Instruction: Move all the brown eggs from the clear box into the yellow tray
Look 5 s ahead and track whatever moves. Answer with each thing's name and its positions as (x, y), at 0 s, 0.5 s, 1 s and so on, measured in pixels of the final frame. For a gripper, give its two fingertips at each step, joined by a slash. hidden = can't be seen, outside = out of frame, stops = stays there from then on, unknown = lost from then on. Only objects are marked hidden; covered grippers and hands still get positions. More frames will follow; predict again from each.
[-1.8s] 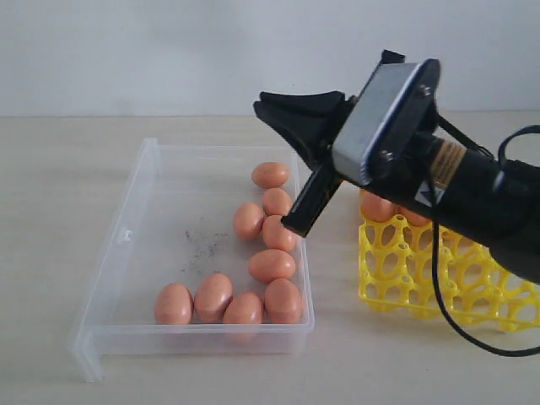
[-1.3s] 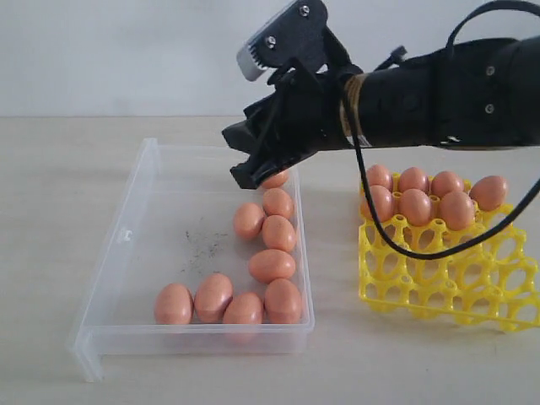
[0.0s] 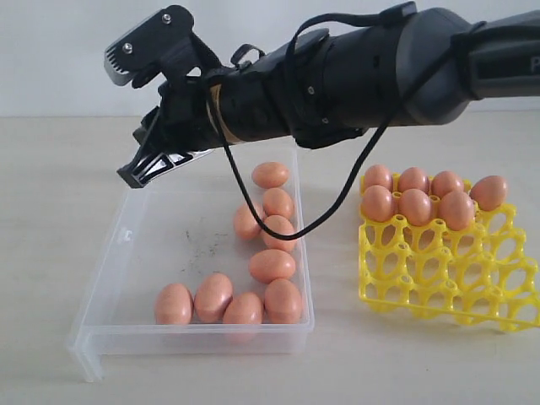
brown egg: (249, 220) (249, 220) (249, 220) (248, 220) (248, 220) (248, 219) (248, 218) (247, 217) (247, 193) (273, 142) (358, 124)
robot's right gripper: (139, 138)/(150, 128) (231, 186)/(241, 175) (211, 190)/(239, 186) (225, 205)/(252, 203) (234, 211)/(260, 210) (232, 205)/(258, 205) (230, 222)/(267, 222) (230, 216)/(259, 216) (225, 200)/(251, 193) (256, 142)/(284, 126) (327, 122)/(364, 96)

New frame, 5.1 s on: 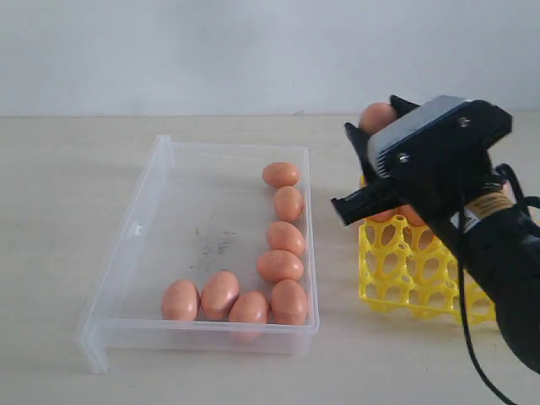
brown egg: (378, 121) (502, 136) (516, 169) (514, 195) (510, 200) (506, 203) (505, 209) (509, 210) (503, 216) stops
robot's right gripper: (357, 128)/(396, 106) (483, 129)/(524, 131) (496, 166)/(531, 168) (485, 185)/(513, 189) (486, 192)/(514, 193) (482, 201)/(511, 201) (481, 204)/(511, 203) (487, 202)/(516, 203) (483, 201)/(527, 204) (382, 147)/(402, 128) (269, 174)/(270, 174)

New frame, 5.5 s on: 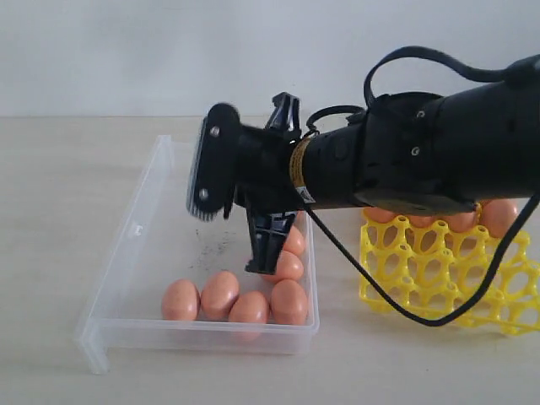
brown egg: (285, 239) (285, 239) (285, 239) (286, 239) (288, 239) (293, 240) (270, 207) (302, 192) (333, 177) (370, 185) (399, 226)
robot's right gripper: (232, 188)/(232, 187) (264, 164)/(264, 164) (268, 238)/(278, 224) (264, 236)/(289, 211) (266, 241)/(291, 216) (273, 244)/(293, 226) (231, 198)/(250, 180) (239, 154)/(259, 133) (239, 100)/(269, 84) (369, 191)/(397, 176) (383, 221)/(409, 208)

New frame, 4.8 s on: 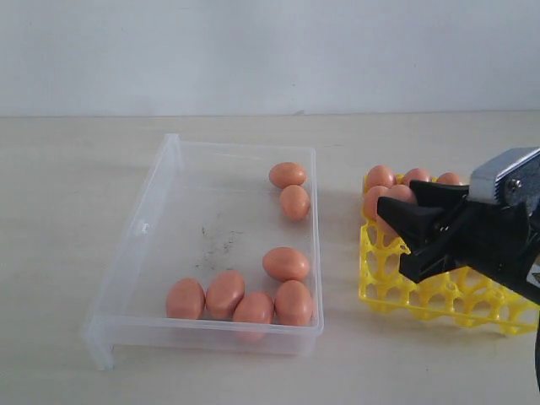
brown egg: (397, 210) (395, 226) (387, 222) (387, 227) stops
robot's right gripper: (381, 204)/(407, 190) (377, 217)/(402, 205) (372, 217)/(396, 205) (373, 219)/(398, 205) (373, 224)/(397, 210) (369, 221)/(408, 202) (356, 159)/(398, 133) (266, 153)/(311, 102) (249, 142)/(299, 88) (209, 161)/(264, 116) (161, 179)/(220, 140)

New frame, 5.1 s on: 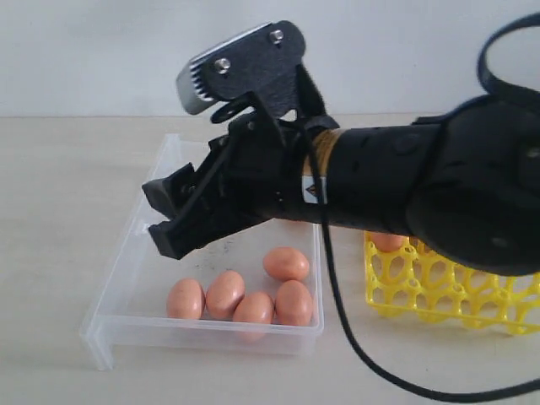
brown egg: hidden (294, 202) (294, 202) (294, 202) (294, 202) (293, 203) (291, 201) (250, 184) (239, 147) (282, 141) (395, 188)
robot's right gripper: (153, 193)/(211, 153) (187, 199)/(233, 174) (279, 141)/(279, 141) (258, 190)/(289, 180) (273, 188)/(301, 176) (277, 204)/(305, 192) (279, 206)/(304, 193) (237, 187)/(260, 174) (219, 157)/(244, 141) (263, 148)/(292, 136) (446, 199)/(478, 199)

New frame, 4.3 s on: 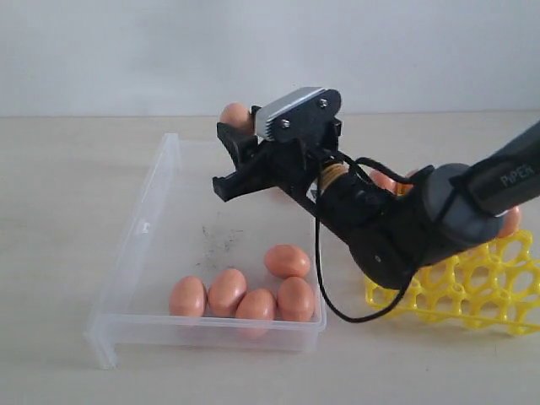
brown egg: (237, 122) (350, 169) (462, 216) (439, 228) (430, 222) (435, 231) (433, 233) stops
robot's right gripper: (222, 130)/(251, 116) (389, 184)/(421, 178) (448, 211)/(481, 211) (422, 225)/(452, 225) (416, 218)/(445, 216) (423, 225)/(453, 224) (418, 230)/(448, 229) (414, 233)/(452, 232) (416, 218)/(459, 217) (419, 161)/(463, 159) (235, 185)/(261, 172)

